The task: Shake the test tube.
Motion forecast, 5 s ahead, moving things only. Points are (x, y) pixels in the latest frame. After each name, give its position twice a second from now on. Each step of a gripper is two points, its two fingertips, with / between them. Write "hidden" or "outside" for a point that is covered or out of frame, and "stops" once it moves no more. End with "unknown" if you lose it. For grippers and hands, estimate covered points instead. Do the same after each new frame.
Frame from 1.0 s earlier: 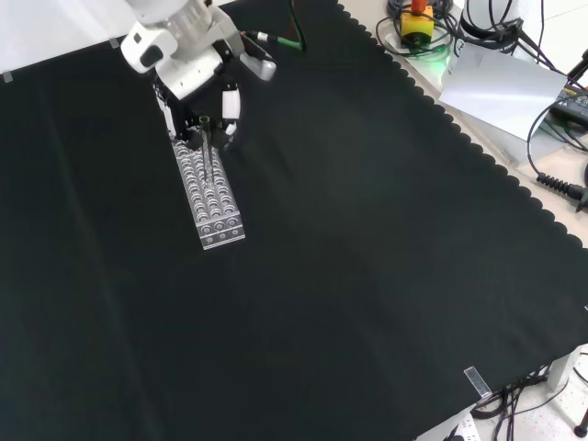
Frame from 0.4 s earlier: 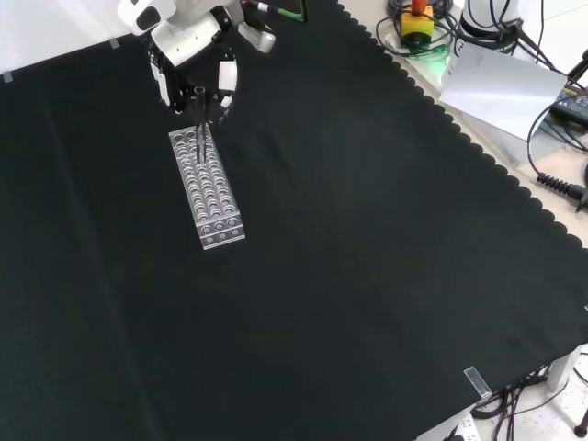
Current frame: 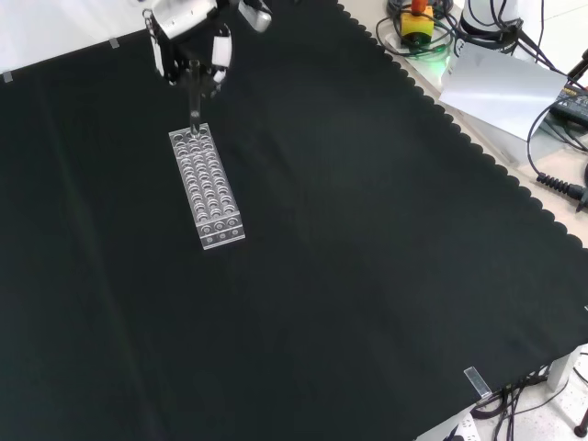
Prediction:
clear glass test tube: (195, 97) (187, 35) (183, 0) (181, 29) (181, 78) (194, 104) (186, 74) (178, 28) (174, 15) (175, 51) (176, 87)
robot gripper: (186, 87)/(204, 85) (178, 25)/(196, 25) outside (173, 21)/(190, 22) (173, 67)/(190, 67) (186, 92)/(204, 92) (178, 62)/(195, 64) (172, 35)/(189, 37) outside outside (168, 73)/(187, 74)

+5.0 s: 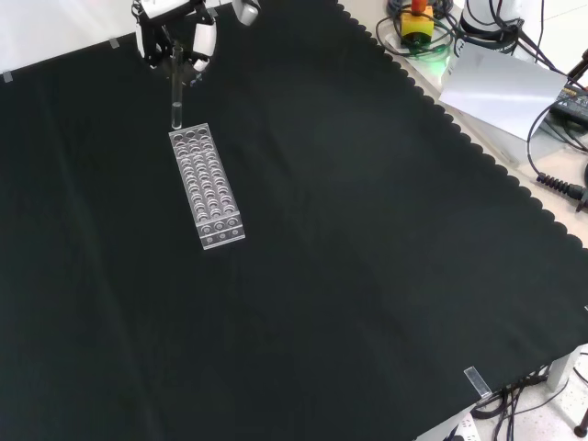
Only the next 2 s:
clear glass test tube: (176, 87) (176, 66) (175, 45) (175, 29) (175, 21)
robot gripper: (168, 73)/(187, 74) (167, 53)/(185, 55) (166, 34)/(184, 36) (167, 20)/(184, 22) (167, 12)/(185, 15)

